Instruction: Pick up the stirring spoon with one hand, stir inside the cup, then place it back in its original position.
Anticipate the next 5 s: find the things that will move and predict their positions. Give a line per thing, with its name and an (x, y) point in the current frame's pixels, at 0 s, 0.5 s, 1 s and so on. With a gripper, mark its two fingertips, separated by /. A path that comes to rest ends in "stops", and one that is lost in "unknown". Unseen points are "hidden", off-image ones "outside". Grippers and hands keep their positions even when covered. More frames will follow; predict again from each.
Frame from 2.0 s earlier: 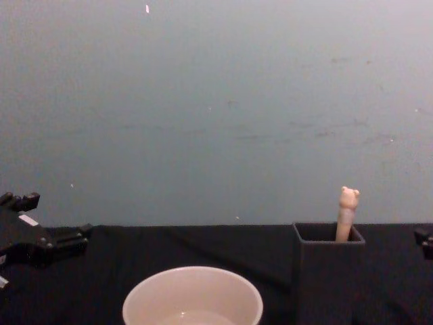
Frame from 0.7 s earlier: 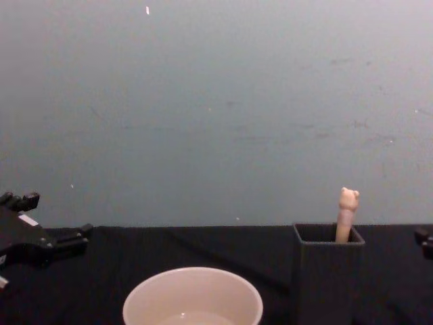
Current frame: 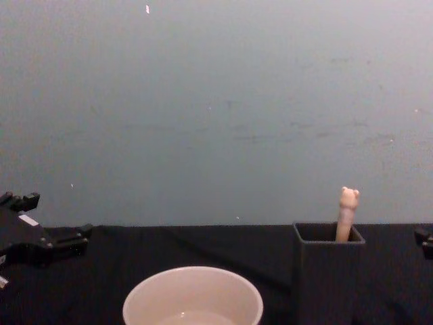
spoon with bear-shaped handle: (340, 256) (340, 256) (340, 256) (340, 256) (340, 256) (340, 256) (340, 256) (340, 256) (339, 252) (336, 220) (340, 146)
robot's right gripper: (423, 235)/outside (409, 223)/outside (380, 216)/(422, 203) (337, 223)/(378, 209) (320, 216)/(361, 201) (316, 210)/(358, 196) (318, 209)/(355, 196) (328, 205)/(346, 199) (333, 203)/(343, 200) (332, 169)/(341, 167) (352, 79)/(362, 78)

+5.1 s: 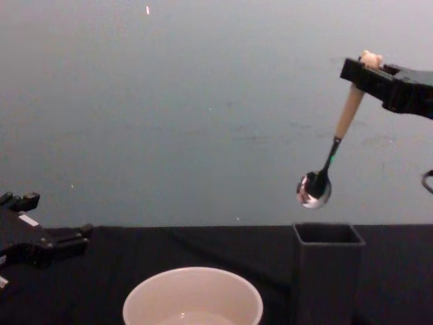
spoon with bear-shaped handle: (340, 131) (275, 140) (229, 200) (209, 242) (202, 261) (210, 266) (213, 270) (184, 280) (197, 260) (214, 263) (208, 284)
robot's right gripper: (351, 73)/(361, 72) (283, 76)/(292, 74) (224, 141)/(232, 135) (201, 192)/(210, 183) (192, 212)/(201, 202) (200, 210)/(209, 200) (211, 223)/(220, 211) (174, 224)/(184, 213) (187, 208)/(197, 198) (210, 206)/(219, 197) (199, 234)/(208, 222)

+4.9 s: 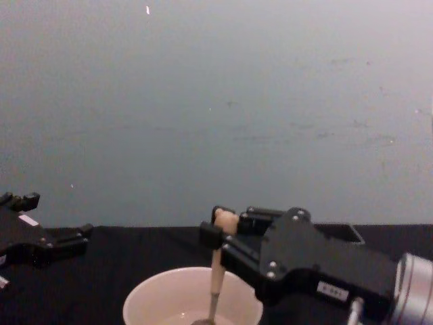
spoon with bear-shaped handle: (216, 285) (178, 279) (194, 263) (210, 266) (207, 281) (187, 285) (198, 267) (192, 272) (186, 276) (185, 276) (200, 260)
robot's right gripper: (206, 229)/(215, 218) (168, 225)/(179, 214) (185, 208)/(195, 199) (205, 210)/(215, 201) (201, 232)/(211, 221) (169, 226)/(180, 216) (188, 215)/(198, 206) (206, 215)/(216, 206) (194, 245)/(203, 233) (168, 219)/(179, 209) (188, 210)/(199, 201)

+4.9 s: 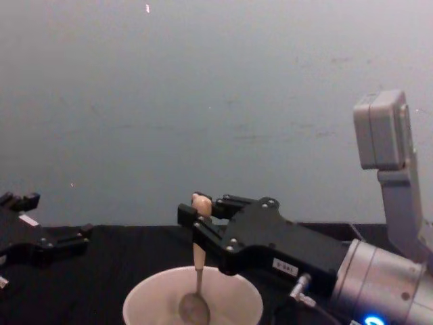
spoon with bear-shaped handle: (198, 263) (207, 248) (223, 169) (262, 164) (302, 158) (342, 152) (337, 177) (335, 216) (335, 235) (336, 242) (338, 250)
robot's right gripper: (186, 211)/(196, 203) (197, 195)/(207, 187) (217, 114)/(228, 109) (268, 48)/(279, 44) (327, 56)/(337, 52) (342, 89)/(352, 86) (337, 118)/(346, 116) (332, 159)/(343, 158) (330, 185)/(340, 183) (334, 196)/(344, 195) (335, 200)/(345, 199)

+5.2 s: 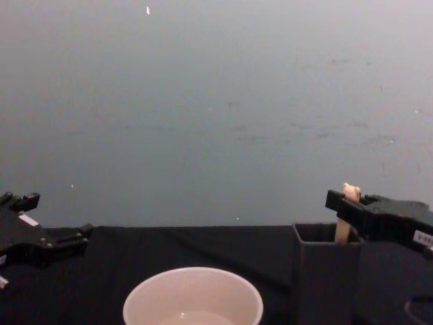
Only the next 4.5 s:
robot's right gripper: (335, 200)/(345, 198) (324, 199)/(351, 196) (315, 201)/(362, 195) (354, 131)/(404, 129) (373, 227)/(424, 213) (368, 258)/(418, 241) stops

